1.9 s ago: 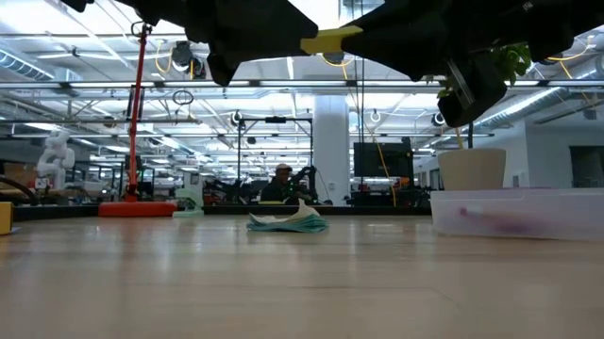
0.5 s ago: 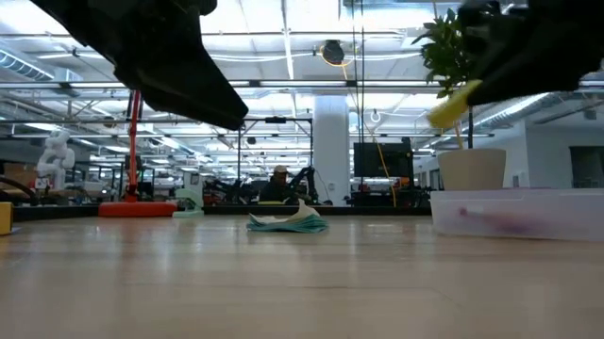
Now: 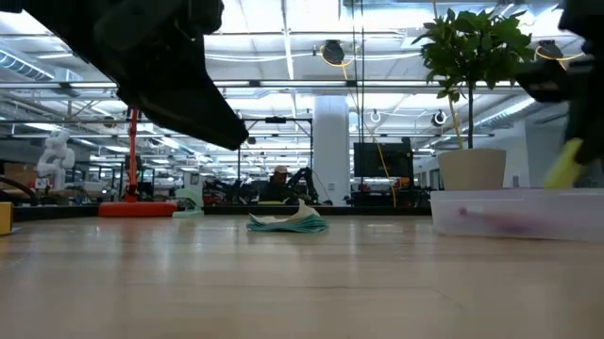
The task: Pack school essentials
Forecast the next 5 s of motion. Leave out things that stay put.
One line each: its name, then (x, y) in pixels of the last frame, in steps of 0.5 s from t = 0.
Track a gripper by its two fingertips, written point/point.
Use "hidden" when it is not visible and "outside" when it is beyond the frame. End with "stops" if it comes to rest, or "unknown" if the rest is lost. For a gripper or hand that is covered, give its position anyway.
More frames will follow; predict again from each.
yellow highlighter: (568, 160) (578, 211) hidden hidden hidden hidden hidden hidden (554, 213) stops
translucent pencil case with purple lid: (524, 214) (534, 214) (540, 215) (542, 215) (542, 215) (542, 215) (538, 215) (534, 215) stops
robot's left gripper: (239, 145)/(246, 138) (250, 138)/(257, 129) (251, 138)/(258, 129) (251, 137)/(258, 129) (251, 137)/(258, 129) (253, 134)/(261, 125) (254, 133)/(262, 123) (254, 133)/(262, 124) (253, 134)/(260, 125) (230, 102)/(233, 91) (223, 99)/(226, 89)
robot's right gripper: (573, 155)/(569, 155) outside outside outside outside outside (527, 182)/(519, 185) (492, 204)/(488, 204) (466, 195)/(464, 197) (470, 132)/(467, 135) (430, 85)/(426, 89)

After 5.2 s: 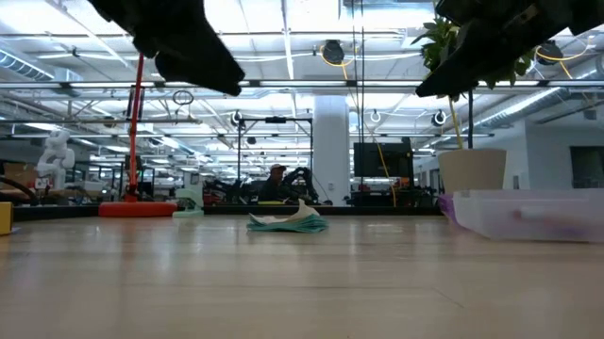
robot's left gripper: (240, 90)/(243, 77) (282, 129)/(294, 121) (296, 182)/(313, 189) (316, 182)/(339, 201) (284, 199)/(306, 220) (291, 209)/(309, 226) (303, 209)/(312, 222) (308, 215)/(310, 219) (316, 195)/(316, 195) (309, 162)/(309, 163) (260, 139)/(263, 143)
robot's right gripper: (420, 87)/(417, 90) (415, 85)/(412, 88) (415, 86)/(412, 88) (417, 88)/(414, 91) (417, 88)/(414, 91) (417, 88)/(414, 91) (417, 88)/(414, 90) (417, 88)/(414, 91) (417, 88)/(414, 90) (417, 88)/(414, 90) (409, 99)/(407, 101)

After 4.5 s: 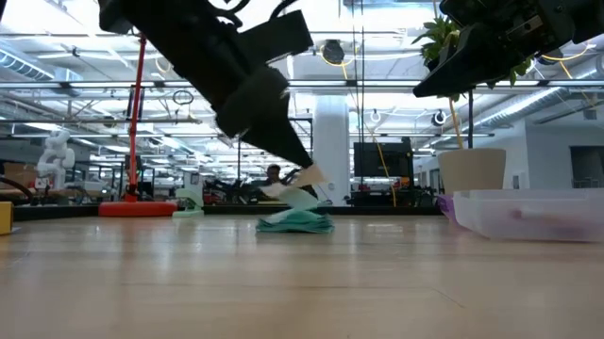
teal sticky note pad: (295, 214) (295, 218) (295, 222) (295, 222) (295, 222) (295, 222) (295, 223) (295, 223) (293, 223) (291, 224) (288, 225)
robot's left gripper: (309, 162)/(309, 163) (260, 139)/(263, 143) (284, 156)/(285, 157) (302, 184)/(302, 185) (287, 180)/(287, 180) (284, 216)/(284, 216) (282, 223)/(282, 223) stops
robot's right gripper: (417, 88)/(414, 90) (409, 99)/(407, 101) (367, 115)/(366, 117) (335, 142)/(330, 141) (346, 163)/(337, 159) (345, 177)/(331, 167) (341, 223)/(326, 210) (336, 227)/(317, 209) (325, 232)/(302, 207) (322, 229)/(306, 213) (318, 227)/(312, 221)

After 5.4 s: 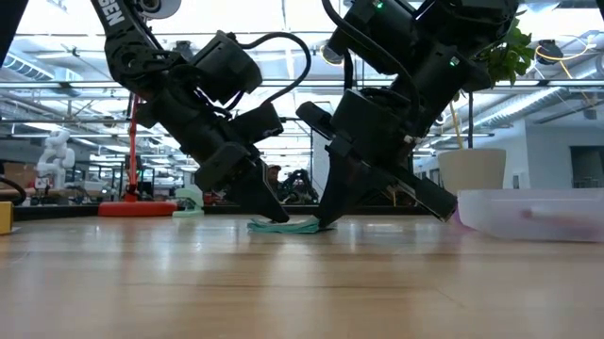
teal sticky note pad: (289, 225) (293, 216) (299, 204) (306, 198) (308, 196) (308, 196) (310, 188) (324, 138) (329, 94) (327, 107) (324, 114)
robot's left gripper: (284, 222)/(284, 223) (284, 178)/(282, 181) (285, 132)/(282, 144) (294, 139)/(298, 160) (311, 163)/(313, 189) (309, 186)/(309, 189) (310, 179)/(311, 180) (320, 114)/(320, 117) (326, 73)/(326, 75) (322, 87)/(322, 88) (320, 95)/(320, 96)
robot's right gripper: (316, 224)/(316, 224) (320, 221)/(320, 221) (320, 182)/(320, 182) (323, 181)/(323, 181) (321, 178)/(321, 178) (322, 178)/(321, 178) (347, 143)/(332, 131) (328, 109)/(318, 89) (327, 109)/(318, 96) (324, 104)/(322, 99) (323, 102)/(321, 99)

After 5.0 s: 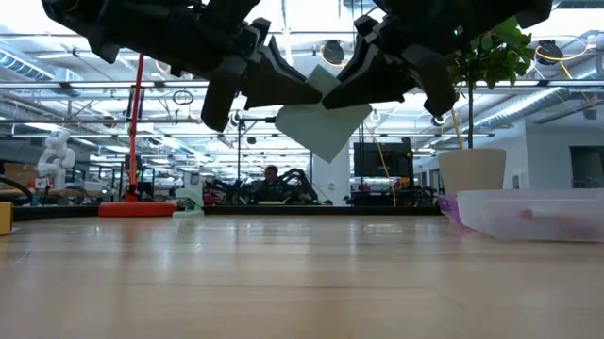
teal sticky note pad: (324, 114) (326, 111) (338, 90) (451, 66) (571, 97) (597, 127) (600, 153) (601, 175) hidden hidden hidden
robot's left gripper: (320, 95)/(320, 96) (317, 102)/(317, 108) (310, 111)/(309, 115) (303, 125)/(303, 126) (305, 106)/(306, 104) (308, 85)/(310, 81) stops
robot's right gripper: (323, 102)/(321, 99) (325, 100)/(325, 99) (335, 80)/(335, 80) (442, 38)/(440, 38) (592, 84)/(589, 84) outside outside outside outside outside outside

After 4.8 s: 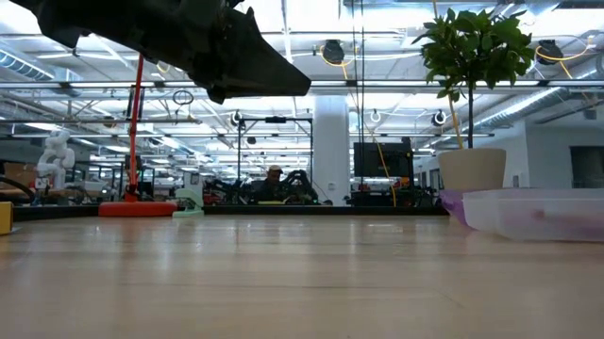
robot's left gripper: (306, 87)/(308, 84) (306, 86)/(308, 83) (306, 86)/(308, 83) (236, 97)/(238, 92) (161, 139)/(174, 121) (73, 157)/(92, 149) outside/(41, 156) outside outside outside outside
robot's right gripper: outside outside outside (554, 52)/(533, 60) (500, 90)/(485, 96) (483, 90)/(470, 98) (493, 86)/(476, 96) (499, 83)/(479, 93) stops

